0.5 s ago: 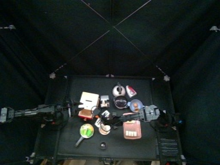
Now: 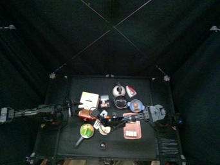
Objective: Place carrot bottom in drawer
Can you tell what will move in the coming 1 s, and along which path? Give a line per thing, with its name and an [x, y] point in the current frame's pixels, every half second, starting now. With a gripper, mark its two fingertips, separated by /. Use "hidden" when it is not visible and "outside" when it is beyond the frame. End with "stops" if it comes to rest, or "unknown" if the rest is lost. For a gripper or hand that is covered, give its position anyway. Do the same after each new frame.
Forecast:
robot's right gripper: [92, 120]/[95, 116] [86, 118]/[89, 114] [86, 117]/[90, 112]

